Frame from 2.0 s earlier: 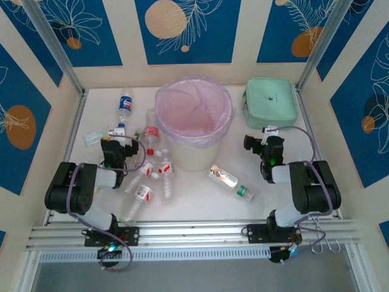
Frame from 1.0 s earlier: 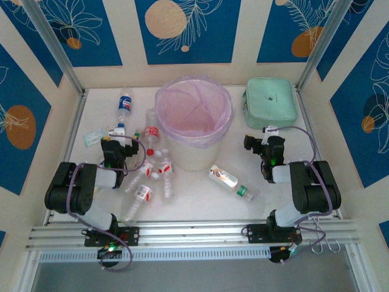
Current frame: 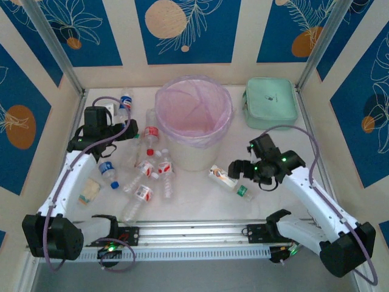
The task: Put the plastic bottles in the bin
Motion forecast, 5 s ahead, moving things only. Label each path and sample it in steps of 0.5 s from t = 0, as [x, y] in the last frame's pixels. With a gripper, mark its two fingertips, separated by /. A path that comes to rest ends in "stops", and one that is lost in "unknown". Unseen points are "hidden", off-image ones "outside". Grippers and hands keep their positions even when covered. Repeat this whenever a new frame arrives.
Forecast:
white bin with pink liner: [194, 122] [194, 122] [194, 122] [194, 122] [195, 122] [199, 125] [201, 131] [202, 132] [202, 132] [199, 134] [198, 133]
square bottle with illustrated label: [230, 182] [230, 182] [232, 182] [237, 172] [253, 121] [216, 91] [196, 122] [199, 141] [198, 143] [197, 149] [196, 148]
robot's left gripper: [111, 129]/[133, 125] [135, 114]/[150, 111] [156, 115]/[170, 112] [155, 114]/[169, 111] [161, 114]/[170, 112] [165, 112]/[171, 111] [167, 111]/[172, 110] [168, 111]/[171, 111] [168, 110]/[170, 110] [167, 109]/[168, 109] [164, 110]/[165, 110]
robot's right gripper: [233, 173]/[255, 177] [224, 183]/[246, 182] [218, 179]/[237, 178] [232, 177]/[242, 178] [261, 121]/[271, 125] [210, 92]/[220, 92] [194, 126]/[203, 123] [197, 151]/[206, 149] [191, 145]/[210, 139] [211, 108]/[231, 98] [243, 85]/[262, 85]

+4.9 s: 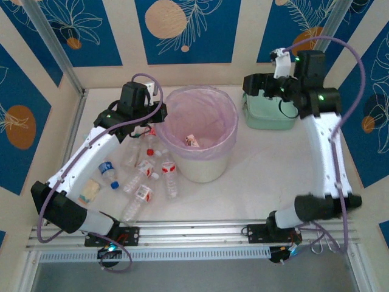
clear bottle with green neck band: hidden hidden hidden hidden [244, 85] [252, 84] [222, 107] [208, 131] [202, 147] [205, 150] [206, 151]
robot's right gripper: [246, 82]/[267, 80] [227, 103]/[243, 103] [212, 110]/[228, 106] [218, 111]/[227, 109] [235, 90]/[244, 90] [250, 82]/[261, 83] [212, 110]/[223, 108] [197, 140]/[207, 136] [192, 154]/[201, 151] [190, 154]/[202, 150] [190, 130]/[210, 121]

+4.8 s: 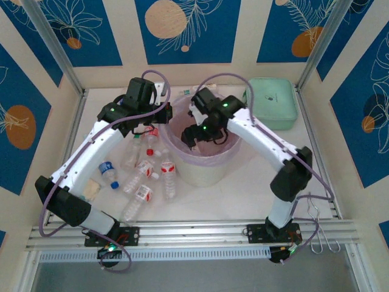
bottle with orange cap and label: hidden hidden hidden hidden hidden hidden hidden [246, 92] [241, 90] [224, 115] [206, 145]
robot's right gripper: [189, 144]/[207, 138] [206, 103]/[228, 94] [237, 85]/[258, 85] [219, 104]/[236, 107] [204, 113]/[219, 116] [209, 115]/[218, 118] [222, 103]/[231, 106] [239, 84]/[248, 87] [241, 74]/[251, 78] [193, 121]/[204, 118] [198, 145]/[208, 142]

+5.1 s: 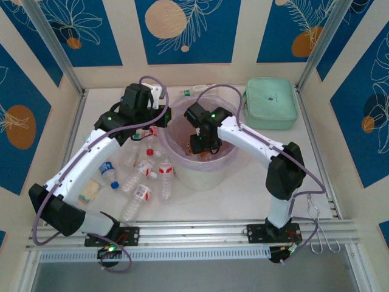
white bin with pink liner: [199, 143] [200, 143] [200, 143] [214, 143] [235, 144] [243, 144] stops
square bottle with illustrated label: [196, 158] [198, 157] [200, 156] [213, 156] [231, 158] [238, 158] stops
clear bottle with green neck band: [205, 155] hidden [193, 156] [204, 156] [222, 157] [227, 158] stops
bottle with orange cap and label: [202, 151] [203, 157] [205, 156] [221, 157] [243, 160] [251, 161] stops
robot's left gripper: [170, 113]/[170, 113] [170, 112]/[171, 112] [170, 113]/[170, 113] [180, 112]/[180, 112] [215, 109]/[215, 109] [211, 107]/[227, 115] [187, 67]/[205, 76] [183, 87]/[198, 89] [181, 85]/[197, 85] [185, 91]/[198, 90] [194, 100]/[206, 102]
robot's right gripper: [199, 150]/[209, 147] [194, 160]/[212, 155] [192, 136]/[215, 129] [252, 116]/[277, 119] [271, 126]/[290, 139] [268, 122]/[284, 136] [266, 125]/[283, 138] [265, 130]/[282, 142] [265, 133]/[282, 145] [265, 136]/[282, 147] [265, 136]/[282, 148]

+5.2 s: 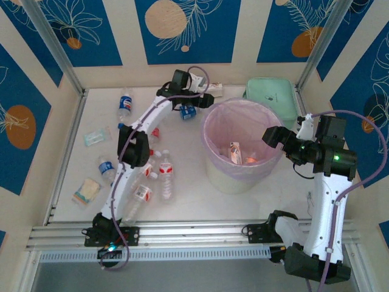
square bottle with white label and green neck: [206, 91] [206, 91] [206, 91] [207, 91] [208, 91] [209, 89] [211, 90] [213, 97] stops
robot's left gripper: [201, 99]/[213, 101] [188, 81]/[204, 84] [180, 94]/[193, 90] [184, 92]/[194, 86] [185, 94]/[194, 87] [188, 95]/[192, 90] [190, 96]/[191, 94] [187, 84]/[194, 81] [195, 90]/[210, 89] [207, 105]/[224, 100] [207, 100]/[220, 87]
robot's right gripper: [265, 136]/[282, 148] [265, 137]/[282, 148] [265, 141]/[283, 152] [264, 143]/[282, 154] [266, 146]/[284, 157] [267, 146]/[285, 157] stops

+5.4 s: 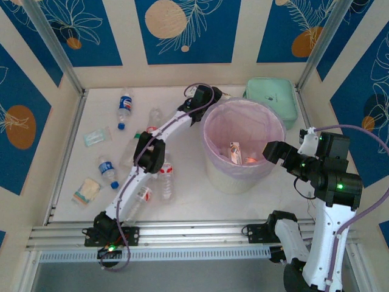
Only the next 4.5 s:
blue-label bottle with white cap: hidden [179, 114] [178, 114] [180, 115] [180, 116] [179, 115] [174, 102] [169, 89] [165, 75] [203, 116]
robot's left gripper: [207, 108]/[218, 94] [210, 104]/[215, 92] [205, 105]/[209, 98] [182, 83]/[191, 76] [171, 95]/[190, 97] [172, 114]/[186, 118] [171, 112]/[186, 118] [174, 116]/[182, 119] [159, 84]/[168, 85] [196, 120]/[204, 124]
robot's right gripper: [267, 149]/[286, 159] [268, 151]/[287, 161] [268, 151]/[287, 161] [268, 148]/[286, 158] [267, 144]/[286, 154] [266, 137]/[283, 146] [265, 130]/[281, 137] [267, 127]/[284, 134] [255, 112]/[266, 117] [212, 99]/[228, 99]

